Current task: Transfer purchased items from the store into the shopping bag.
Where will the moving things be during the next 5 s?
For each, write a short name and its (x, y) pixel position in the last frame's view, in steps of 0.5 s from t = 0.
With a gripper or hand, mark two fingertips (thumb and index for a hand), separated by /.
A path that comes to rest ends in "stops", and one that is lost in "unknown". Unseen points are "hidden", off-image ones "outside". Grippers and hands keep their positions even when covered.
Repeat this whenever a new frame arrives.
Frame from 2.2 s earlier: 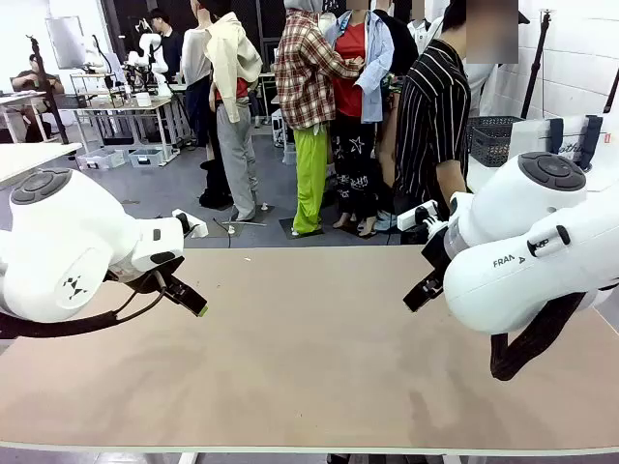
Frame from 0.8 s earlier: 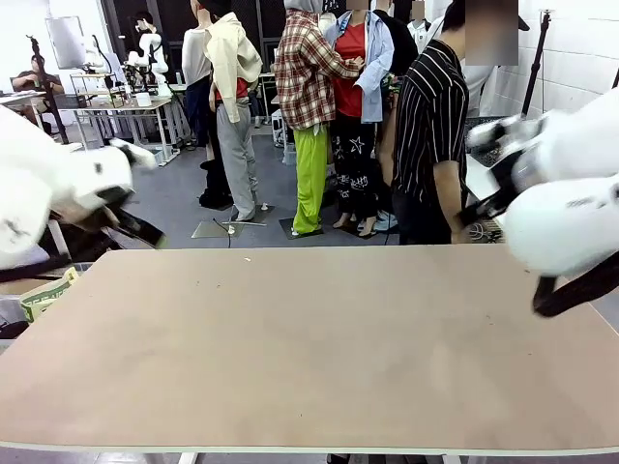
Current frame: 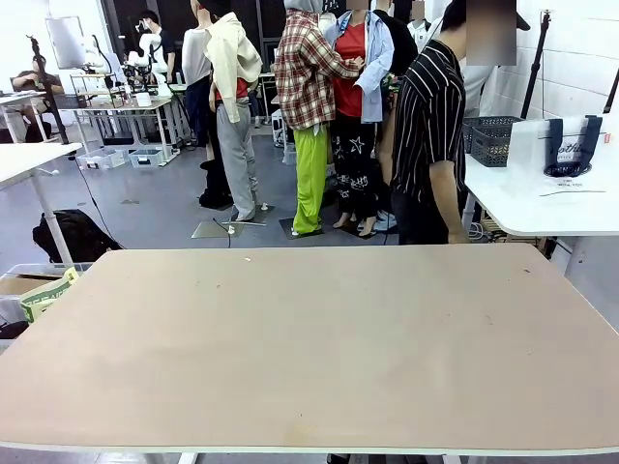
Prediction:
white plastic shopping bag with navy handles: (565, 159) (565, 159) (565, 159) (546, 144) (488, 141) (413, 147) (329, 152) (290, 157) (277, 192) (293, 248) (307, 283)
hand on the left: (469, 250)/(463, 260) (509, 197)/(509, 204) (550, 144)/(554, 147) (538, 114)/(545, 115) (467, 116)/(474, 116) (384, 122)/(390, 124) (308, 123)/(306, 121) (295, 122)/(289, 121) (283, 129)/(289, 138) (300, 159)/(295, 183) (310, 201)/(296, 228)
hand on the right: outside outside outside outside (431, 215)/(434, 222) (417, 224)/(422, 229) (400, 239)/(407, 243) (408, 250)/(414, 258) (417, 262)/(423, 272) (413, 267)/(419, 276) (407, 266)/(413, 276)

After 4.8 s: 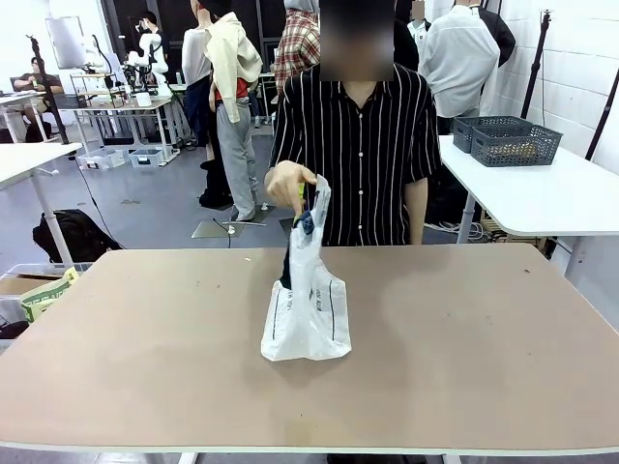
hand on the left: (315, 181)/(299, 214) (302, 233)/(293, 249) (294, 256)/(286, 266) (288, 260)/(280, 270) (289, 263)/(281, 273) (322, 263)/(316, 273) (376, 261)/(372, 271) outside outside (517, 144)/(514, 153) (527, 143)/(524, 151)
hand on the right: (409, 268)/(415, 277) (404, 264)/(410, 274) (401, 263)/(407, 273) (400, 263)/(405, 273) (397, 258)/(403, 268) (395, 245)/(401, 254) (397, 233)/(402, 242) outside outside outside outside
robot's left gripper: outside outside (11, 224)/outside (174, 153)/(136, 157) (190, 148)/(153, 155) (235, 165)/(198, 170) (270, 171)/(232, 175) (290, 178)/(252, 182) (314, 191)/(276, 195) (320, 206)/(282, 209) (321, 211)/(283, 214)
robot's right gripper: outside outside outside (523, 144)/(478, 141) (509, 141)/(464, 138) (440, 157)/(397, 158) (412, 167)/(368, 168) (390, 181)/(343, 181) (376, 194)/(328, 192) (361, 208)/(315, 204) (352, 222)/(306, 217)

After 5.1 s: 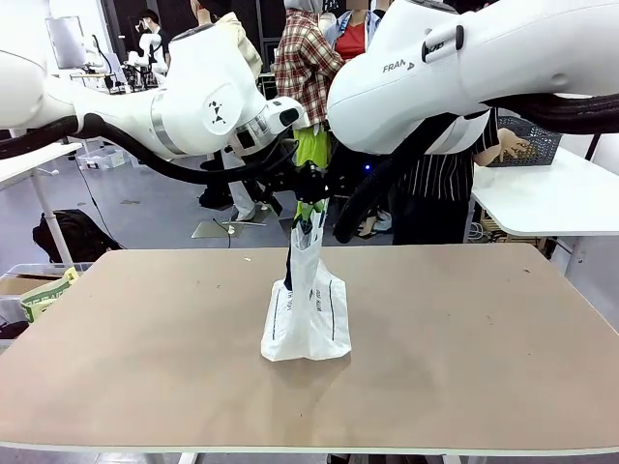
white plastic shopping bag with navy handles: (307, 283) (307, 283) (307, 282) (307, 280) (303, 267) (286, 257) (269, 253) (257, 256) (254, 269) (253, 274) (254, 277)
dark gray plastic basket: (516, 145) (510, 137) (500, 143) (488, 152) (459, 168) (425, 186) (406, 202) (414, 221) (426, 249) (432, 284) (434, 285)
yellow tape roll in dispenser: hidden hidden hidden hidden hidden hidden hidden hidden (422, 252) (426, 285) (427, 285)
flat brown and white packet: hidden hidden hidden (486, 159) (457, 173) (424, 192) (406, 207) (413, 225) (423, 252) (430, 288) (431, 289)
yellow and black utility knife: hidden hidden hidden hidden hidden hidden hidden hidden (375, 250) (379, 282) (381, 283)
slim black case: hidden hidden hidden hidden hidden hidden hidden hidden (385, 249) (390, 281) (393, 282)
hand on the left: (529, 143)/(526, 151) (525, 132)/(522, 139) outside outside outside outside outside outside (370, 212)/(367, 243) (376, 237)/(368, 262) (377, 239)/(370, 265)
hand on the right: outside outside outside outside outside outside outside outside (453, 195)/(469, 213) (458, 228)/(478, 245) (459, 229)/(481, 249)
robot's left gripper: (320, 211)/(283, 214) (316, 212)/(278, 215) (310, 217)/(273, 218) (304, 220)/(282, 220) (283, 215)/(279, 215) (236, 208)/(235, 208) (206, 212)/(206, 212) (193, 219)/(193, 219) (193, 232)/(192, 232) (197, 235)/(197, 235) (200, 240)/(200, 240)
robot's right gripper: (352, 223)/(306, 217) (359, 230)/(313, 225) (356, 236)/(318, 231) (344, 239)/(331, 238) (343, 239)/(342, 239) (350, 241)/(349, 241) (336, 234)/(335, 234) (304, 227)/(303, 228) (304, 237)/(303, 237) (306, 241)/(305, 241) (308, 245)/(307, 245)

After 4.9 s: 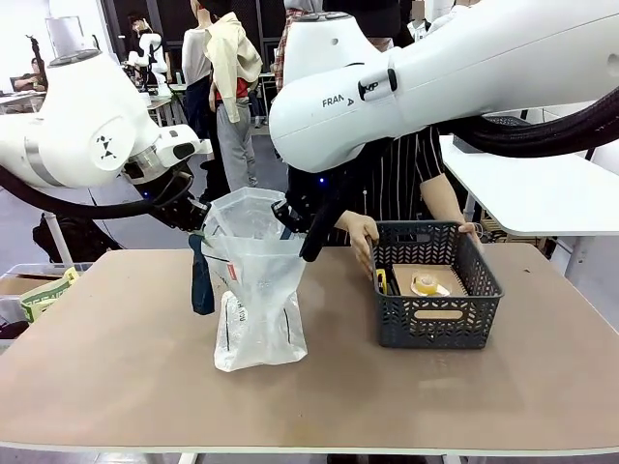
yellow tape roll in dispenser: (427, 285) (427, 285) (427, 285) (427, 285) (427, 285) (427, 287) (422, 285) (422, 274) (427, 239) (405, 171) hidden
flat brown and white packet: (431, 289) (431, 289) (431, 289) (431, 289) (431, 289) (431, 289) (433, 288) (437, 284) (438, 265) (448, 201) (376, 165)
hand on the left: (377, 239)/(370, 265) (378, 239)/(370, 265) (378, 239)/(370, 265) (377, 240)/(368, 256) (426, 259)/(415, 277) (444, 279)/(407, 292) (434, 274)/(406, 287) (436, 261)/(406, 277) (436, 235)/(410, 243) (411, 165)/(403, 183) (358, 148)/(351, 164)
hand on the right: (459, 229)/(481, 248) (459, 229)/(482, 251) (459, 229)/(483, 251) (459, 229)/(479, 248) (459, 229)/(479, 248) (459, 229)/(480, 248) (459, 229)/(477, 247) (459, 229)/(477, 246) (459, 229)/(477, 246) (478, 229)/(496, 240) (464, 232)/(484, 244)

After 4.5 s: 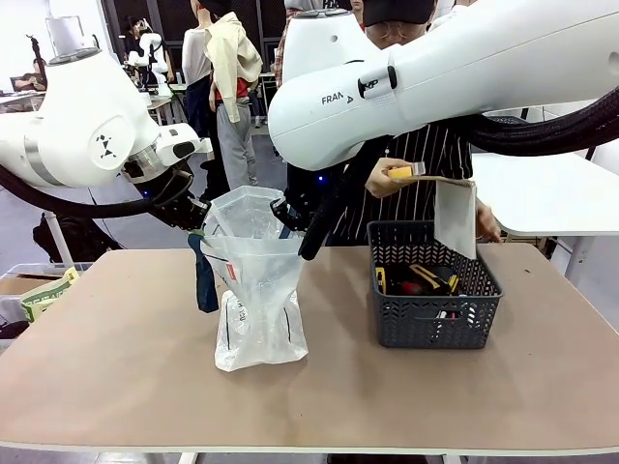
flat brown and white packet: (448, 201) (376, 165) (304, 130) (261, 108) hidden hidden hidden hidden hidden hidden hidden
hand on the left: (411, 165)/(403, 183) (358, 148)/(351, 164) (305, 131)/(298, 146) (274, 121)/(266, 135) outside outside outside (414, 272)/(412, 291) (414, 275)/(409, 292) (415, 280)/(405, 292) (415, 283)/(401, 293)
hand on the right: (478, 229)/(496, 240) (464, 232)/(484, 244) (450, 235)/(471, 249) (442, 237)/(463, 251) (443, 237)/(462, 251) stops

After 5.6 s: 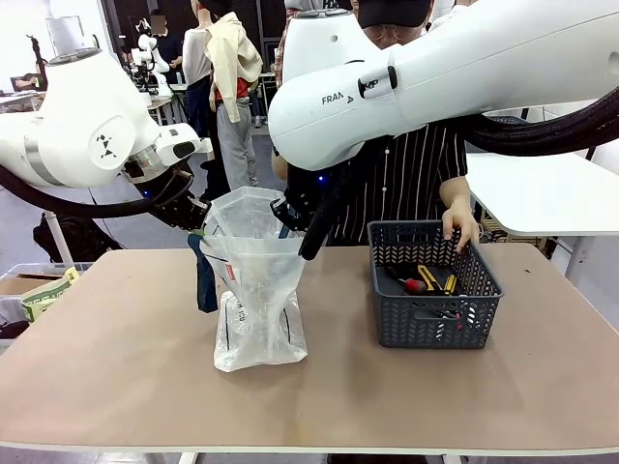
red and black screwdriver: (412, 285) (412, 285) (412, 285) (411, 277) (408, 258) (406, 238) (364, 210) (262, 170) (253, 230) (259, 266) (265, 302)
yellow and black utility knife: (430, 281) (430, 281) (430, 281) (430, 275) (429, 258) (429, 242) (381, 212) (261, 160) (255, 226) (259, 269) (264, 312)
hand on the left: outside (257, 192)/(236, 187) (323, 223)/(309, 226) (419, 238)/(416, 264) (419, 229)/(415, 252) (419, 220)/(414, 240) (377, 198)/(369, 216) (271, 158)/(259, 172) (270, 222)/(251, 233) (345, 249)/(321, 259) (419, 276)/(391, 284)

